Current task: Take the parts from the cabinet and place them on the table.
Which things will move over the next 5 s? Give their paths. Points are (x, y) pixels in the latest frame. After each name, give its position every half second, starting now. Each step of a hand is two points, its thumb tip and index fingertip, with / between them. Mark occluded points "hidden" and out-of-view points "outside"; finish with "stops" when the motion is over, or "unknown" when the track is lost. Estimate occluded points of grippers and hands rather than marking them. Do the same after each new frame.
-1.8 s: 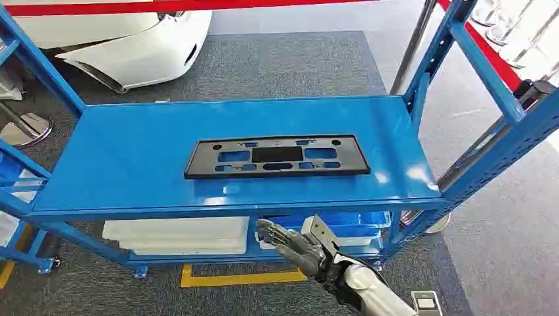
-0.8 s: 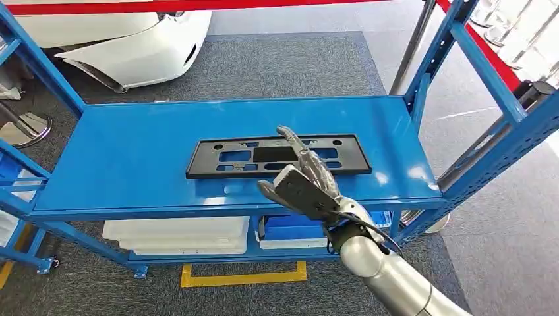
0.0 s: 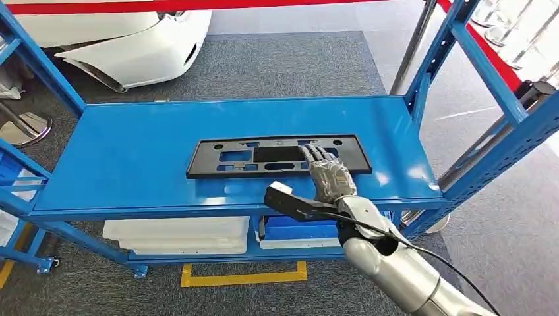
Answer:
black license plate holder: (279, 156) (279, 156) (279, 156) (279, 156) (279, 156) (280, 156) (281, 153) (281, 150) (278, 145) (255, 134) (237, 132)
right robot hand: (295, 192)/(300, 147) (305, 193)/(309, 148) (314, 191)/(318, 146) (313, 189)/(314, 144) (310, 186)/(308, 143) (308, 180)/(305, 143) (312, 174)/(312, 147) (316, 168)/(319, 151) (317, 161)/(320, 151) (306, 149)/(302, 132) (298, 144)/(291, 122)

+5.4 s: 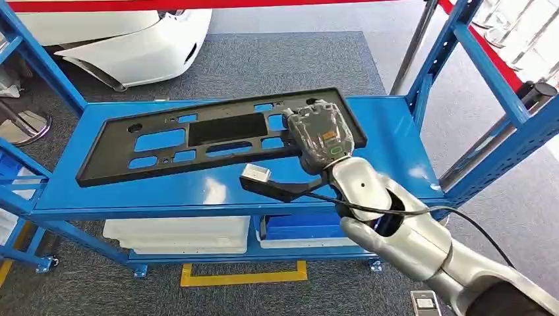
black license plate holder: (225, 135) (224, 130) (224, 134) (224, 139) (226, 139) (228, 139) (229, 139) (225, 143) (226, 147) (218, 148) (218, 146)
right robot hand: (293, 143)/(286, 119) (295, 145)/(291, 120) (296, 148)/(291, 125) (296, 152)/(292, 130) (297, 153)/(293, 130) (298, 152)/(294, 130) (299, 152)/(295, 129) (295, 155)/(291, 132) (296, 159)/(292, 137) (291, 158)/(285, 137) (292, 158)/(286, 137)

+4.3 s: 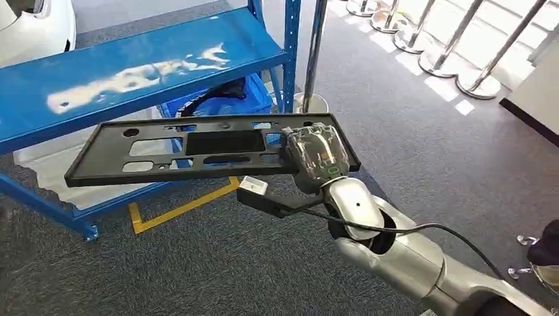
black license plate holder: (218, 148) (218, 147) (218, 145) (218, 144) (218, 150) (225, 150) (215, 150) (207, 148) (214, 144) (208, 148) (217, 145)
human hand: outside outside outside outside (556, 37)/(546, 59) (556, 32)/(544, 57) (529, 14)/(521, 36) (485, 5)/(477, 24) (453, 1)/(445, 16) (398, 1)/(392, 11) (353, 0)/(347, 5)

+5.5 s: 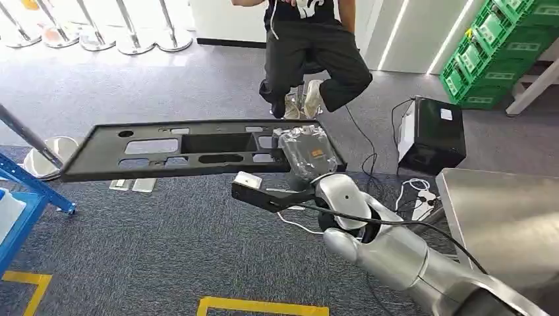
black license plate holder: (210, 149) (218, 147) (212, 144) (217, 147) (215, 148) (224, 147) (224, 147) (224, 146) (223, 144) (231, 138) (244, 128)
right robot hand: (282, 156)/(276, 137) (291, 157)/(285, 138) (284, 157)/(279, 139) (288, 158)/(283, 140) (285, 157)/(279, 138) (295, 159)/(289, 140) (295, 159)/(289, 140) (295, 158)/(289, 139) (294, 158)/(288, 139) (298, 151)/(293, 132) (306, 140)/(302, 121)
human hand: (300, 0)/(293, 5) (260, 0)/(253, 4) (214, 0)/(208, 7) (165, 3)/(161, 17) (113, 11)/(109, 28) (101, 14)/(96, 31) outside outside outside outside outside

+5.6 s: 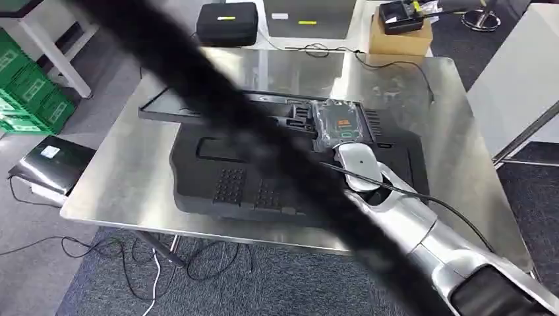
black license plate holder: (259, 117) (240, 109) (226, 130) (191, 156) (176, 160) (172, 160) (170, 159) (166, 161) (166, 174) (168, 179) (173, 188)
right robot hand: (316, 127)/(313, 108) (299, 123)/(294, 106) (282, 136)/(277, 118) (246, 150)/(242, 123) (232, 160)/(234, 119) (226, 164)/(232, 121) (223, 166)/(232, 125) (218, 168)/(229, 127) (210, 179)/(221, 136) (209, 186)/(219, 143) (208, 192)/(217, 150)

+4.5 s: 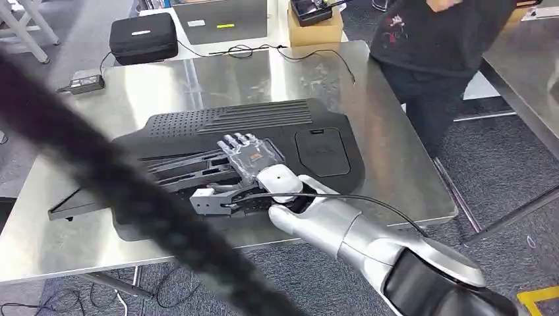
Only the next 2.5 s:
black license plate holder: (168, 179) (173, 188) (174, 191) stops
right robot hand: (209, 186)/(219, 143) (208, 192)/(217, 150) (206, 189)/(217, 147) (234, 141)/(238, 82) (287, 141)/(283, 83) (339, 140)/(328, 84)

